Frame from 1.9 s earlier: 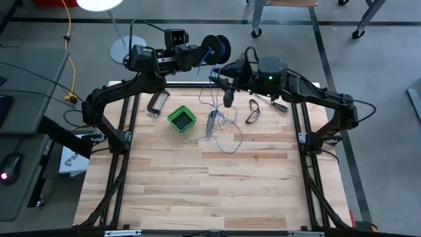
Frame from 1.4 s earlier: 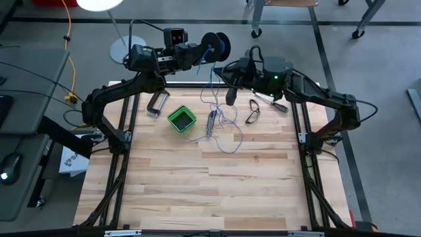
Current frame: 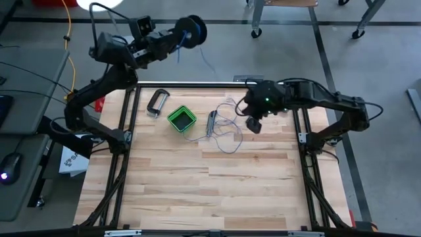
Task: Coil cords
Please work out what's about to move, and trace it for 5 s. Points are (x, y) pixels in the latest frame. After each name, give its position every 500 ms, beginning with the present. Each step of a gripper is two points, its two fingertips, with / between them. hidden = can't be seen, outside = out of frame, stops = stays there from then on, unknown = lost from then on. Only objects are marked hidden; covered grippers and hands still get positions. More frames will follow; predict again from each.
black cable spool: (191, 32) (184, 16) (181, 7) (188, 16) (199, 31) (207, 42) (215, 53) (214, 55) stops
thin blue cord: (220, 119) (221, 118) (215, 118) (211, 124) (210, 128) (211, 129) stops
robot's left gripper: (180, 34)/(180, 34) (174, 19)/(174, 19) (169, 7)/(169, 7) (178, 18)/(178, 19) (189, 40)/(189, 40) (194, 51)/(194, 51) (204, 55)/(204, 55) (202, 55)/(202, 55) stops
robot's right gripper: (243, 112)/(243, 112) (252, 125)/(252, 125) (261, 133)/(261, 133) (229, 90)/(229, 90) (217, 61)/(217, 57) (210, 69)/(210, 61) (209, 74)/(209, 65) (208, 76)/(208, 67) (207, 74)/(208, 68) (206, 79)/(206, 73) (202, 80)/(202, 79)

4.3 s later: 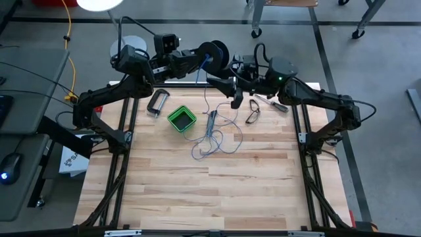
black cable spool: (213, 57) (213, 57) (213, 58) (214, 59) (215, 60) (216, 60) (216, 55) (215, 49) (215, 48) (218, 63) (221, 78)
robot's left gripper: (202, 58)/(202, 58) (202, 58)/(202, 58) (202, 59)/(202, 59) (205, 63)/(205, 63) (206, 63)/(206, 63) (206, 62)/(206, 62) (201, 43)/(201, 43) (202, 39)/(202, 39) (200, 45)/(200, 45) (207, 70)/(207, 70) (210, 78)/(210, 78)
robot's right gripper: (206, 78)/(207, 71) (202, 79)/(202, 77) (206, 86)/(206, 82) (205, 87)/(208, 77) (205, 84)/(209, 75) (205, 79)/(206, 77) (209, 79)/(209, 79) (205, 75)/(205, 75) (199, 86)/(199, 86) (203, 81)/(203, 81) (216, 79)/(216, 79)

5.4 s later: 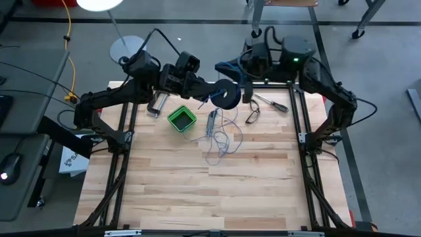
black cable spool: (226, 94) (222, 88) (218, 74) (217, 68) (214, 63) (214, 62) (214, 65) (213, 60) (215, 56) (215, 51) (213, 45)
robot's left gripper: (216, 90)/(216, 90) (210, 84)/(210, 84) (206, 71)/(206, 71) (205, 66)/(205, 66) (202, 62)/(202, 62) (202, 60)/(202, 60) (202, 63)/(202, 63) (202, 62)/(202, 62) (203, 51)/(203, 51) (208, 57)/(208, 57) (200, 42)/(200, 42)
robot's right gripper: (215, 68)/(215, 68) (204, 76)/(204, 76) (206, 85)/(206, 85) (212, 76)/(212, 76) (210, 65)/(214, 54) (203, 62)/(206, 48) (201, 54)/(204, 46) (206, 48)/(207, 47) (213, 52)/(213, 52) (203, 68)/(203, 68) (202, 80)/(202, 80)

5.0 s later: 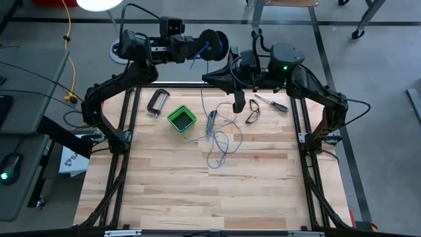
black cable spool: (213, 45) (207, 54) (203, 65) (198, 69) (198, 70) (201, 68) (199, 66) (195, 64) (192, 63) (185, 72) (211, 107)
robot's left gripper: (200, 42)/(200, 42) (195, 53)/(195, 53) (192, 65)/(192, 65) (192, 69)/(192, 69) (196, 80)/(196, 80) (192, 73)/(192, 73) (192, 70)/(192, 70) (192, 69)/(192, 69) (191, 67)/(191, 67) (179, 72)/(179, 72) (203, 103)/(203, 103)
robot's right gripper: (202, 80)/(202, 80) (209, 84)/(209, 83) (207, 82)/(211, 71) (208, 95)/(210, 82) (201, 108)/(202, 97) (193, 109)/(195, 100) (194, 99)/(197, 92) (196, 97)/(197, 93) (200, 96)/(200, 96) (216, 90)/(216, 90) (216, 86)/(216, 86)

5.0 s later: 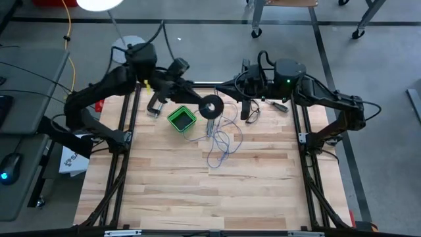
black cable spool: (211, 107) (225, 90) (214, 56) (193, 38) (204, 45) (205, 45) (207, 46) (207, 47) (199, 21) (195, 40) (199, 84)
thin blue cord: (219, 131) (219, 132) (218, 128) (210, 122) (212, 124) (213, 124) (213, 124) (213, 124) (214, 120) (218, 119) (220, 123)
robot's left gripper: (203, 103)/(203, 103) (216, 90)/(216, 90) (203, 57)/(203, 57) (182, 42)/(182, 42) (192, 47)/(192, 47) (195, 48)/(195, 48) (195, 49)/(195, 49) (195, 49)/(195, 49) (188, 24)/(188, 24) (187, 40)/(187, 40) (192, 82)/(192, 82)
robot's right gripper: (216, 86)/(216, 86) (216, 82)/(216, 82) (215, 85)/(216, 77) (207, 84)/(210, 76) (201, 87)/(203, 79) (201, 86)/(204, 78) (200, 85)/(202, 79) (201, 82)/(201, 82) (205, 91)/(205, 91) (221, 87)/(221, 87) (227, 74)/(227, 74)

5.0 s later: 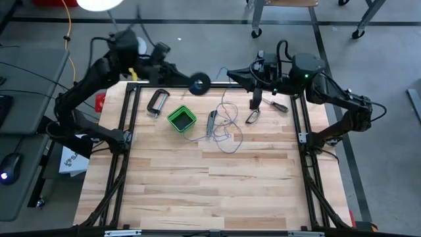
black cable spool: (199, 84) (222, 111) (217, 101) (207, 70) (207, 64) (208, 63) (220, 64) (219, 46) (213, 25) (204, 8) (199, 6)
robot's left gripper: (192, 82)/(192, 82) (214, 106)/(214, 106) (206, 97)/(206, 97) (197, 70)/(197, 70) (196, 62)/(196, 62) (196, 62)/(196, 62) (207, 63)/(207, 63) (212, 40)/(212, 40) (205, 22)/(205, 22) (194, 9)/(194, 9) (188, 3)/(188, 3)
robot's right gripper: (227, 74)/(227, 74) (222, 82)/(222, 82) (222, 83)/(222, 82) (219, 91)/(220, 82) (209, 85)/(212, 74) (211, 78)/(214, 72) (215, 73)/(215, 73) (221, 86)/(221, 86) (223, 99)/(223, 99) (238, 106)/(238, 106) (246, 108)/(246, 108)

